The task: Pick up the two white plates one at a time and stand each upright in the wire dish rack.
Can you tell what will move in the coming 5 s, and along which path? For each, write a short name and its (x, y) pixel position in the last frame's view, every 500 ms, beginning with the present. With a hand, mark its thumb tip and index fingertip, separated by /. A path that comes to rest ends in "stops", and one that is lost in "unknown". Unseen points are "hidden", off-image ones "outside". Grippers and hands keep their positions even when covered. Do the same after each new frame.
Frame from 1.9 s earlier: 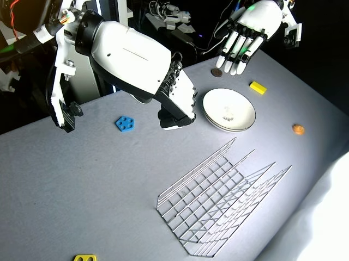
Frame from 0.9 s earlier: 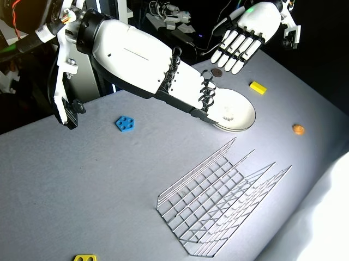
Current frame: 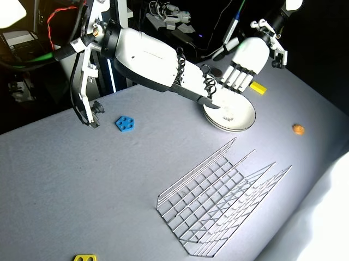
white plate: (229, 109) (229, 109) (229, 109) (229, 109) (229, 109) (222, 112) (212, 116) (211, 117) (217, 116) (222, 116) (225, 116)
left robot hand: (170, 79)/(222, 85) (181, 70)/(231, 72) (185, 70)/(234, 69) (183, 67)/(235, 62) (184, 71)/(233, 66) (183, 76)/(233, 64) (181, 81)/(235, 59) (182, 88)/(236, 63) (185, 95)/(238, 73) (188, 103)/(239, 84) (193, 112)/(240, 93)
right robot hand: (212, 58)/(221, 85) (217, 60)/(220, 94) (218, 62)/(222, 97) (219, 62)/(223, 97) (217, 63)/(223, 98) (210, 66)/(214, 100) (202, 69)/(204, 103) (200, 70)/(202, 105) (202, 70)/(205, 106) (205, 70)/(209, 106) (205, 70)/(210, 107)

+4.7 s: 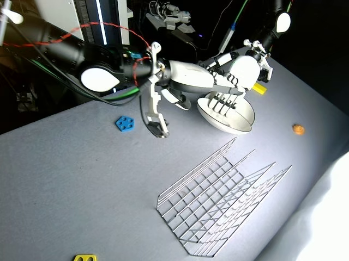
white plate: (225, 116) (225, 116) (225, 116) (225, 116) (225, 115) (227, 112) (230, 107) (235, 101) (241, 95) (247, 88) (243, 103)
left robot hand: (189, 106)/(240, 88) (196, 116)/(241, 97) (202, 124)/(239, 105) (204, 124)/(227, 113) (206, 123)/(222, 113) (211, 118)/(224, 108) (218, 110)/(232, 101) (224, 98)/(240, 92) (229, 84)/(247, 84) (233, 70)/(253, 75) (229, 81)/(252, 85)
right robot hand: (206, 70)/(210, 107) (205, 71)/(211, 107) (204, 71)/(211, 107) (203, 71)/(211, 107) (204, 71)/(212, 107) (210, 65)/(222, 97) (216, 53)/(234, 78) (223, 47)/(242, 72) (232, 47)/(248, 73) (240, 46)/(254, 75) (235, 53)/(249, 84)

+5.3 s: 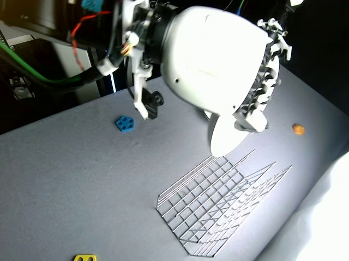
white plate: (234, 117) (225, 136) (225, 141) (225, 145) (227, 154) (230, 166) (231, 178) (228, 189) (226, 193) (225, 199) (224, 200)
left robot hand: (221, 95)/(245, 98) (213, 111)/(239, 117) (214, 117)/(240, 123) (215, 123)/(240, 129) (218, 132)/(243, 141) (223, 144)/(248, 155) (226, 156)/(249, 168) (227, 165)/(248, 179) (226, 168)/(247, 184) (225, 173)/(246, 189) (224, 174)/(245, 190)
right robot hand: (229, 59)/(244, 91) (225, 64)/(239, 97) (224, 65)/(238, 98) (223, 66)/(237, 99) (223, 67)/(237, 102) (224, 69)/(237, 104) (224, 69)/(237, 104) (224, 70)/(237, 105) (224, 71)/(238, 106) stops

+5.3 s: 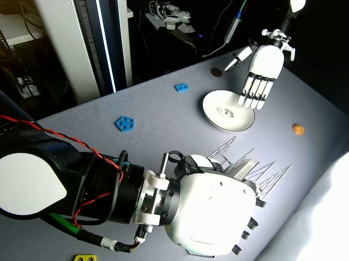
white plate: (224, 200) (223, 200) (221, 201) (220, 201) (218, 202) (216, 202) (219, 204) (219, 206) (219, 207) (220, 209) (221, 210)
left robot hand: (224, 174)/(244, 190) (222, 174)/(242, 190) (221, 174)/(239, 191) (221, 174)/(239, 191) (222, 173)/(239, 191) (222, 173)/(239, 192) (224, 173)/(242, 195) (225, 157)/(248, 193) (229, 151)/(260, 188) (232, 146)/(270, 193) (235, 147)/(279, 204)

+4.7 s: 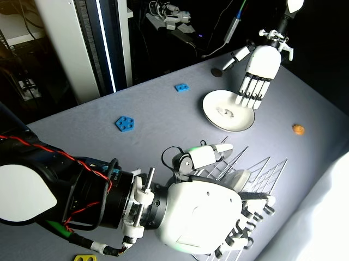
white plate: (228, 111) (228, 111) (230, 110) (233, 109) (235, 108) (237, 108) (237, 108) (237, 108) (237, 108) (235, 107) (232, 106)
left robot hand: (233, 147)/(275, 200) (236, 148)/(282, 206) (248, 128)/(304, 191) (229, 122)/(284, 153) (210, 115)/(264, 116) (198, 108)/(248, 89) (205, 112)/(248, 95) (212, 115)/(253, 101) (216, 116)/(246, 107) (216, 112)/(238, 108) (213, 108)/(231, 106)

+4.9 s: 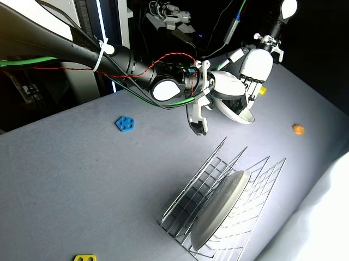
white plate: (232, 106) (229, 108) (225, 107) (216, 103) (218, 98) (222, 96) (224, 108) (227, 116) (226, 125) (226, 138) (225, 147)
left robot hand: (214, 108)/(232, 105) (211, 109)/(228, 107) (212, 105)/(229, 104) (204, 93)/(222, 93) (206, 83)/(224, 84) (210, 77)/(228, 80) (211, 86)/(231, 90) (213, 93)/(234, 98) (213, 102)/(235, 108) (215, 115)/(238, 123) (216, 123)/(239, 133)
right robot hand: (218, 70)/(233, 103) (225, 67)/(241, 102) (230, 60)/(248, 95) (235, 54)/(254, 90) (238, 50)/(254, 89) (242, 47)/(255, 88) (244, 45)/(259, 89) (237, 45)/(252, 89) (233, 47)/(251, 89) (229, 51)/(247, 88) (228, 52)/(245, 88)

